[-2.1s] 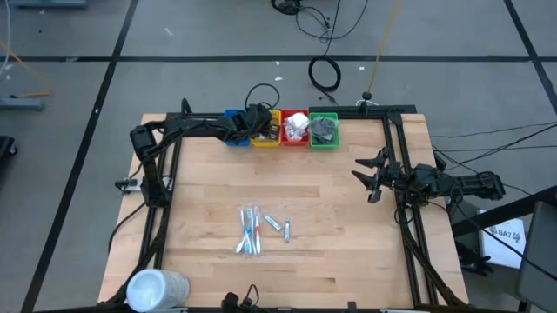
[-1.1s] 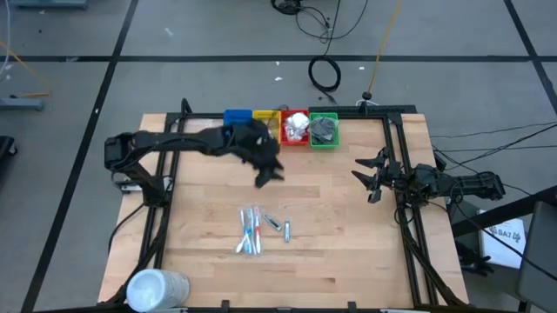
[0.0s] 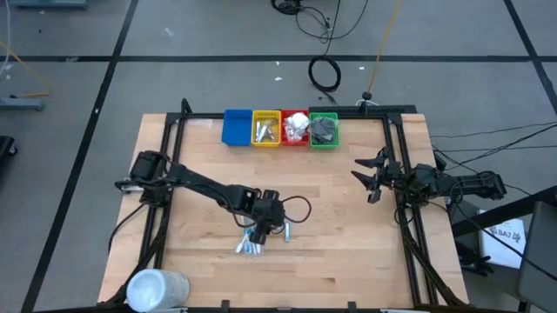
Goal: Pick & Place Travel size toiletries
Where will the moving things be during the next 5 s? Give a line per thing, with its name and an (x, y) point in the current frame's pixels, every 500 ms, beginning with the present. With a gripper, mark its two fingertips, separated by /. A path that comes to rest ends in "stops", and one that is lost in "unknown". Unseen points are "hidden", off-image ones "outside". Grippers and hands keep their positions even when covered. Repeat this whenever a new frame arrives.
small silver toothpaste tube: hidden hidden hidden (281, 213) (275, 194) (264, 162) (255, 136) hidden hidden hidden hidden
robot's left gripper: (278, 217)/(274, 228) (278, 219)/(274, 229) (276, 223)/(276, 224) (281, 217)/(280, 219) (277, 196)/(277, 198) (269, 161)/(269, 163) (253, 134)/(254, 135) (261, 121)/(263, 122) (266, 126)/(269, 127) stops

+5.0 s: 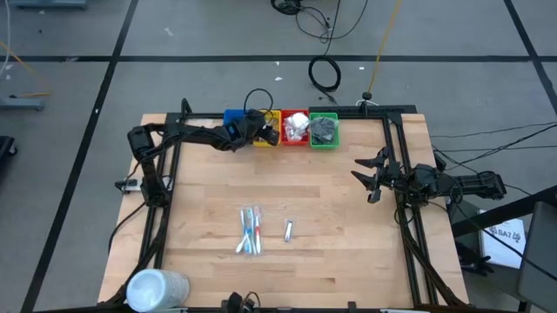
small silver toothpaste tube: (288, 230) (288, 230) (288, 230) (288, 230) (288, 230) (288, 230) (288, 230) (289, 217) (293, 185) (293, 174) (292, 170)
robot's left gripper: (264, 123)/(272, 127) (281, 137)/(286, 144) (282, 172)/(282, 182) (265, 168)/(265, 179) (264, 167)/(264, 177) (264, 167)/(265, 177) (264, 167)/(265, 177) (264, 168)/(265, 177) (270, 170)/(272, 179) (290, 167)/(293, 174) (291, 165)/(294, 171)
robot's right gripper: (350, 173)/(353, 163) (350, 173)/(353, 163) (351, 173)/(352, 165) (350, 173)/(350, 166) (321, 202)/(322, 192) (291, 237)/(286, 225) (293, 234)/(288, 224) (293, 229)/(292, 227) (294, 185)/(294, 183) (295, 168)/(296, 166) (294, 169)/(295, 167)

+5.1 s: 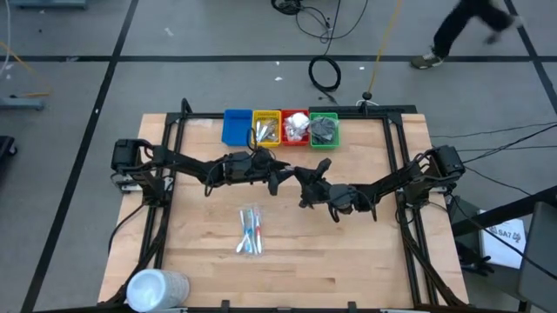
small silver toothpaste tube: (292, 169) (292, 170) (292, 170) (294, 170) (282, 155) (270, 140) (264, 130) hidden hidden (267, 133) (267, 133)
robot's left gripper: (291, 165)/(295, 172) (295, 168)/(298, 176) (296, 169)/(296, 171) (295, 169)/(296, 170) (283, 153)/(284, 154) (268, 143)/(270, 144) (261, 126)/(263, 127) (269, 122)/(271, 123) (262, 121)/(269, 124) (265, 154)/(272, 161) (245, 207)/(253, 212)
robot's right gripper: (294, 169)/(295, 167) (293, 170)/(294, 168) (293, 170)/(294, 168) (295, 174)/(301, 165) (307, 206)/(309, 189) (335, 219)/(331, 203) (346, 213)/(343, 200) stops

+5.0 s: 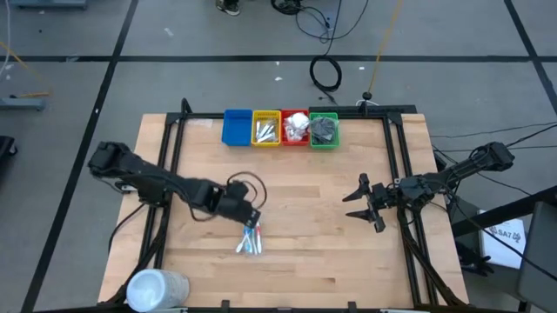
wrapped light blue toothbrush: (245, 230) (245, 230) (245, 230) (245, 224) (245, 213) (246, 193) (251, 159) (250, 135) (240, 123) (236, 119) (237, 121)
robot's left gripper: (245, 207)/(253, 212) (240, 224)/(248, 226) (235, 224)/(243, 225) (239, 224)/(241, 225) (241, 217)/(241, 217) (244, 186)/(245, 186) (249, 165)/(250, 165) (250, 138)/(250, 138) (239, 117)/(239, 117) stops
robot's right gripper: (346, 213)/(342, 201) (346, 213)/(342, 201) (346, 213)/(342, 201) (346, 213)/(342, 201) (346, 213)/(342, 201) (345, 214)/(342, 201) (349, 218)/(344, 206) (357, 214)/(352, 202) (357, 209)/(353, 197) stops

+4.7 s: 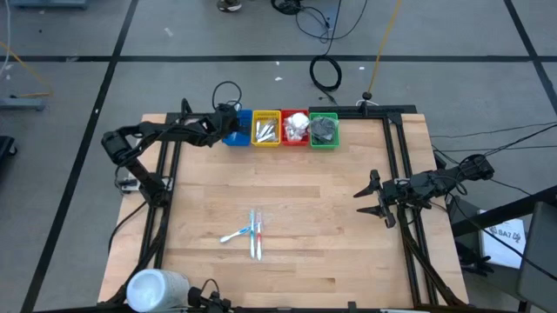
wrapped blue toothbrush: (242, 231) (242, 231) (242, 231) (242, 231) (242, 231) (241, 231) (240, 230) (244, 213) (247, 196) (257, 178) (239, 119)
wrapped teal toothbrush: (252, 234) (252, 234) (252, 234) (252, 234) (252, 234) (252, 233) (252, 230) (265, 231) (279, 231) stops
wrapped red toothbrush: (259, 236) (259, 236) (259, 236) (259, 236) (259, 236) (259, 235) (259, 235) (269, 238) (278, 241) stops
robot's left gripper: (238, 119)/(239, 119) (236, 119)/(241, 120) (239, 116)/(249, 122) (245, 198)/(248, 210) (235, 230)/(239, 242) (228, 230)/(233, 240) (229, 231)/(229, 232) (235, 219)/(236, 220) (244, 200)/(244, 200) (256, 183)/(256, 183) (246, 135)/(246, 135)

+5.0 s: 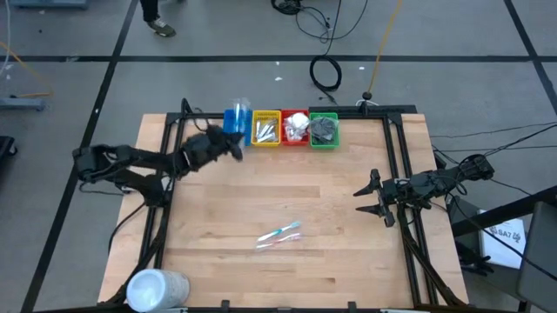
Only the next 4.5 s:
robot's left gripper: (246, 135)/(246, 135) (228, 121)/(228, 121) (239, 116)/(240, 116) (245, 123)/(247, 123) (241, 122)/(251, 124) (253, 120)/(264, 128) (279, 192)/(279, 209) (283, 214)/(284, 232) (280, 217)/(282, 234) (270, 208)/(273, 224)

